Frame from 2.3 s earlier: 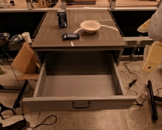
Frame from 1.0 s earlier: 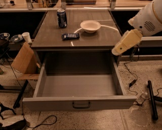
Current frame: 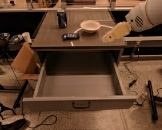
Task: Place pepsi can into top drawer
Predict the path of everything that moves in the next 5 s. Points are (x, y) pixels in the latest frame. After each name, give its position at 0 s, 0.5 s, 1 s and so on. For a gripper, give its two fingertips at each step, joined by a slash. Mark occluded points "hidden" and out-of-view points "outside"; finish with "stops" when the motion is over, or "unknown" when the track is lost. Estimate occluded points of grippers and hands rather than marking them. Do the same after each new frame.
robot gripper with yellow fingers: (104, 40)/(127, 21) (98, 35)/(117, 21) (90, 25)/(107, 15) (82, 15)/(96, 8) (73, 11)/(87, 5) (65, 8)/(78, 3) (57, 14)/(69, 8) (55, 21)/(66, 13) (55, 24)/(65, 15) (53, 23)/(63, 15) (53, 22)/(63, 14)

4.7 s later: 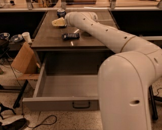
blue Pepsi can: (62, 19) (62, 19) (62, 19) (61, 19) (62, 17) (65, 14) (68, 10) (71, 9) (77, 11) (78, 14) (79, 20)
robot gripper with yellow fingers: (53, 23)/(63, 15) (52, 21)/(62, 13) (48, 20)/(60, 12) (48, 19)/(59, 12) (53, 16)/(60, 11) (58, 12)/(64, 9) (62, 7)/(67, 4) (63, 5)/(69, 2) (68, 6)/(75, 3) (70, 11)/(77, 6) (71, 17)/(78, 12)

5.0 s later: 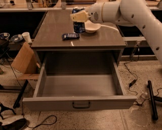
blue Pepsi can: (79, 20) (78, 22) (77, 24) (74, 27) (72, 34) (68, 43) (64, 53) (62, 60) (56, 60) (53, 50) (63, 39)
robot gripper with yellow fingers: (71, 17)/(78, 12) (70, 20)/(78, 14) (69, 22)/(76, 15) (67, 25)/(74, 18) (64, 33)/(71, 25) (60, 43)/(66, 34) (55, 55)/(60, 46) (53, 64)/(57, 54) (48, 64)/(51, 55) (43, 53)/(43, 44) (53, 41)/(59, 30)

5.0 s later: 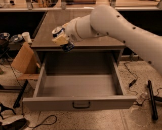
blue Pepsi can: (63, 39) (68, 42) (70, 46) (68, 51) (68, 56) (69, 59) (71, 64) (75, 69) (79, 73) (82, 77) (84, 80)
robot gripper with yellow fingers: (53, 41)/(59, 30) (59, 44)/(65, 33) (61, 48)/(67, 38) (60, 53)/(63, 44) (59, 58)/(59, 50) (61, 62)/(62, 54) (64, 68)/(65, 58) (68, 73)/(70, 63) (72, 77)/(74, 68) (75, 81)/(77, 72) (77, 83)/(79, 74)

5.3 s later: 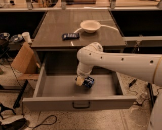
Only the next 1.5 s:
blue Pepsi can: (85, 81) (86, 83) (85, 86) (83, 89)
robot gripper with yellow fingers: (78, 85)/(80, 76) (80, 86)/(82, 77) (79, 89)/(83, 77) (78, 92)/(84, 77)

